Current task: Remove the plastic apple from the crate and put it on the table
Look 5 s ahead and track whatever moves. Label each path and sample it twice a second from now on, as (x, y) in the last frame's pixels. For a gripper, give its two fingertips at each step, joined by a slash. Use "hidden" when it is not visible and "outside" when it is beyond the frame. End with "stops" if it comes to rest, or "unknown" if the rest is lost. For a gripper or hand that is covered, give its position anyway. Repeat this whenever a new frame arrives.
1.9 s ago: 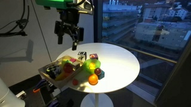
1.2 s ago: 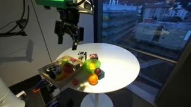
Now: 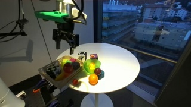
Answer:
gripper: (71, 54)/(59, 50) (70, 54)/(59, 50) (71, 51)/(61, 49) (74, 55)/(65, 53) (74, 61)/(65, 58) (74, 62)/(65, 59) (74, 62)/(65, 59) (75, 63)/(66, 61) (73, 65)/(65, 62) (73, 67)/(64, 64) (72, 68)/(65, 65)

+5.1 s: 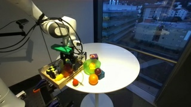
red plastic apple: (68, 68) (69, 66) (71, 64) (75, 66) (79, 69) (82, 72) (84, 74) stops
gripper: (72, 68)/(65, 65) (72, 67)/(65, 64) (75, 66)/(68, 63) (79, 67)/(72, 63) (83, 70)/(77, 66) (86, 73)/(79, 69) (88, 74)/(81, 70) (88, 75)/(81, 71) (88, 75)/(80, 70) (86, 72)/(77, 68) (84, 67)/(75, 63)

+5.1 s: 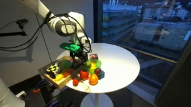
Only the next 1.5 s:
gripper: (83, 66)/(75, 63) (78, 60)/(70, 57) (73, 55)/(64, 52) (69, 50)/(61, 47)

